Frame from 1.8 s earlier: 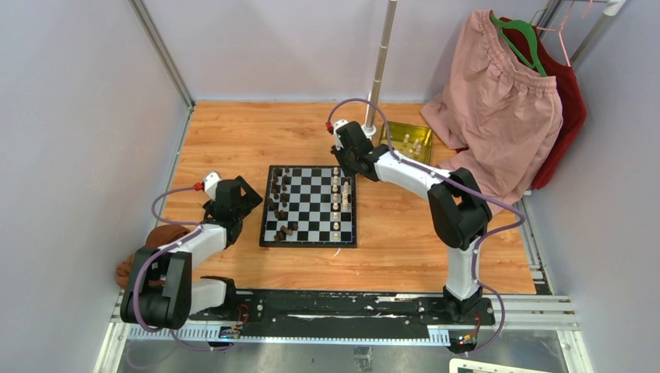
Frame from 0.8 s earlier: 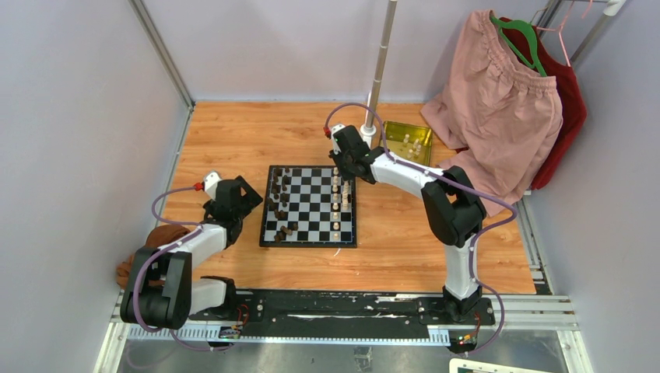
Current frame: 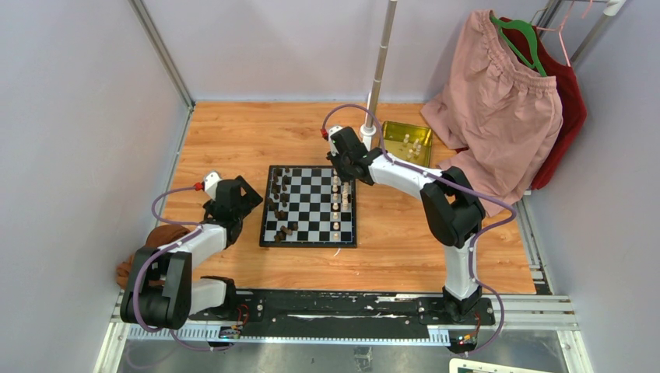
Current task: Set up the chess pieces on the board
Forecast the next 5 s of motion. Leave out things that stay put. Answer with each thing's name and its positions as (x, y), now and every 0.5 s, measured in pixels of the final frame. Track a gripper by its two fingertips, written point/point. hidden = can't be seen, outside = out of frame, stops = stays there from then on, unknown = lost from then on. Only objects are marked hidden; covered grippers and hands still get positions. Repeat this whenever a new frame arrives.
right gripper: (342, 181)/(349, 179) (342, 181)/(349, 179) (342, 181)/(349, 179) (341, 180)/(351, 178) (349, 172)/(360, 171) (367, 159)/(381, 159) (386, 145)/(402, 148) (398, 137)/(413, 141) (400, 138)/(412, 141) (402, 139)/(411, 141) (399, 138)/(406, 140)

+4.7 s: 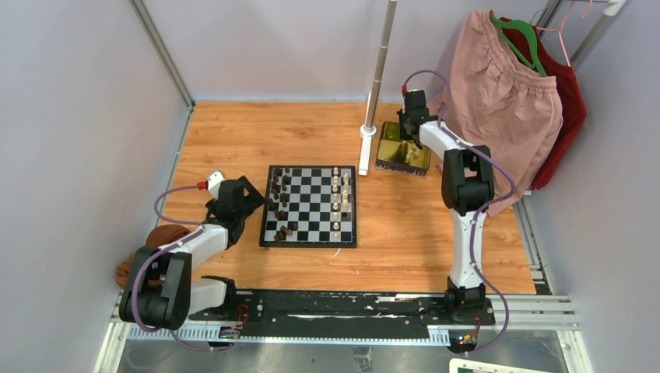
right gripper: (403, 139)/(410, 141) (396, 138)/(402, 139) (388, 137)/(394, 137) (376, 140)/(382, 139) (350, 157)/(356, 155) (346, 166)/(353, 164) (345, 169)/(351, 167) (344, 171)/(350, 169) (343, 172)/(350, 170) (342, 173)/(351, 170) (349, 159)/(359, 156)

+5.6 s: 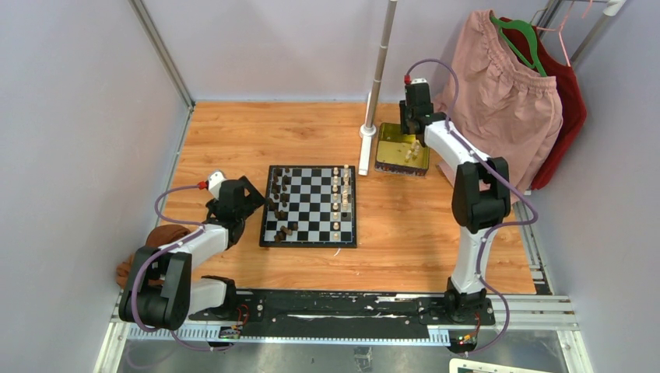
right gripper: (405, 134)/(418, 136) (408, 138)/(418, 140) (410, 142)/(418, 144) (411, 144)/(418, 145) (410, 138)/(417, 139) (390, 150)/(396, 149) (363, 183)/(369, 181) (350, 215)/(356, 212) (343, 229)/(349, 226) stops

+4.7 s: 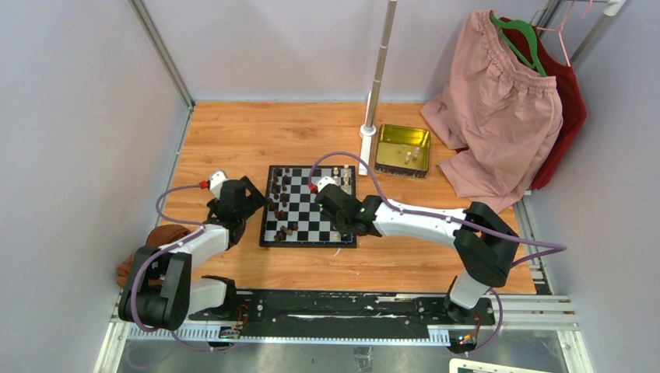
right gripper: (342, 229)/(349, 226) (342, 229)/(349, 226) (342, 229)/(349, 225) (342, 230)/(351, 224) (350, 220)/(359, 215) (380, 169)/(390, 167) (388, 164)/(400, 163) (397, 159)/(409, 159) (403, 156)/(414, 157) (405, 151)/(411, 152) (394, 158)/(400, 158)

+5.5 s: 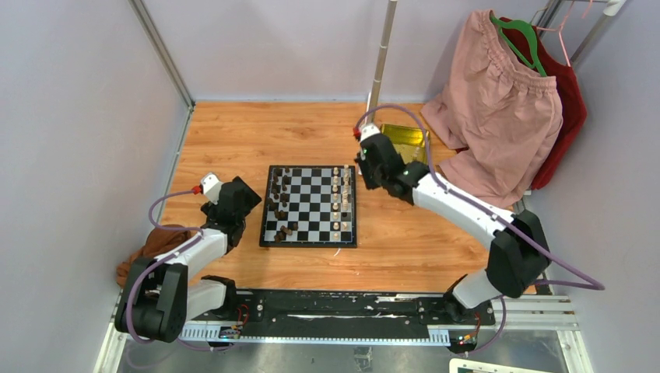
right gripper: (367, 189)/(373, 186) (360, 234)/(366, 231) (351, 244)/(357, 241) (345, 246)/(351, 243) (343, 244)/(349, 241) (343, 243)/(349, 240) (343, 241)/(349, 238) (342, 242)/(349, 239) (342, 245)/(351, 240) (356, 219)/(366, 215) (377, 178)/(388, 176)

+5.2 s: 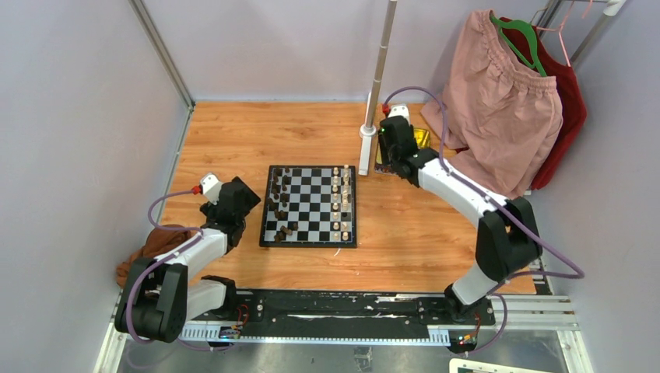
right gripper: (384, 165)/(395, 163) (398, 143)/(414, 145) (403, 145)/(420, 149) (408, 149)/(422, 152) (411, 152)/(420, 154) (410, 147)/(417, 148) (395, 154)/(401, 154) (365, 189)/(371, 187) (352, 215)/(358, 211) (347, 218)/(353, 215) (343, 221)/(350, 217)

